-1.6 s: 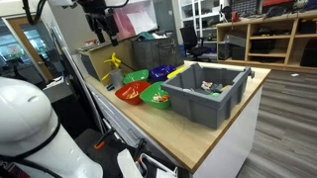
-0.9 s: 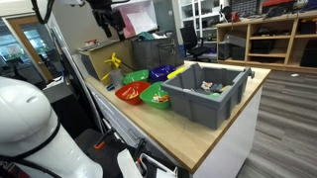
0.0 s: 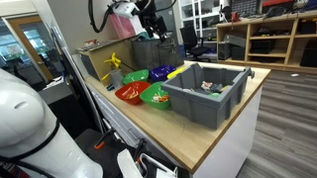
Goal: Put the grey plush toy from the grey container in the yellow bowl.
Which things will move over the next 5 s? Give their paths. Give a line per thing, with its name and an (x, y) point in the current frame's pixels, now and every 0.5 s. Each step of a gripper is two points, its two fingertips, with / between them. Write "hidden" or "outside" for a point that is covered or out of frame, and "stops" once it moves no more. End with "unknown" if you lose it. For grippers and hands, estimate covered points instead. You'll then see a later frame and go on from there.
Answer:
gripper: (164, 41)/(152, 37) (185, 42)/(174, 37) (201, 51)/(189, 46) (217, 72)/(205, 64) (221, 82)/(210, 74) (215, 79)/(207, 72) (220, 83)/(213, 75) (216, 87)/(212, 78) (218, 91)/(215, 82) (221, 94)/(219, 87) (221, 91)/(220, 91)

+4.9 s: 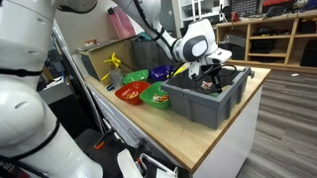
gripper: (221, 92)/(220, 90) (221, 89)/(221, 89) (213, 73)/(213, 73) (199, 59)/(199, 58) (197, 52)/(196, 51) (198, 53)/(196, 52) (201, 56)/(198, 53) (207, 66)/(205, 60) (215, 73)/(214, 66) (220, 82)/(220, 75) (216, 89)/(216, 82)

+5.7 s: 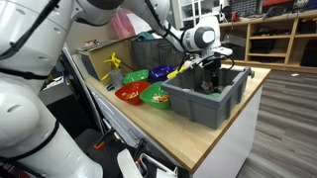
grey plush toy: (216, 89) (217, 89) (213, 80) (206, 71) (194, 63) (184, 59) (179, 58) (178, 58) (182, 60) (186, 67) hidden
gripper: (216, 92)/(215, 88) (217, 91)/(216, 90) (214, 82)/(213, 81) (206, 68)/(205, 68) (192, 63)/(192, 63) (182, 58)/(182, 58) (179, 56)/(179, 56) (178, 57)/(177, 56) (182, 57)/(181, 57) (186, 68)/(186, 68) (185, 74)/(185, 73)

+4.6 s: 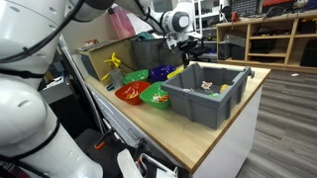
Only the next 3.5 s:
gripper: (186, 70)/(186, 70) (185, 74)/(185, 73) (187, 72)/(185, 69) (183, 62)/(179, 60) (178, 42)/(174, 43) (179, 25)/(172, 30) (178, 13)/(168, 20) (177, 11)/(165, 19)

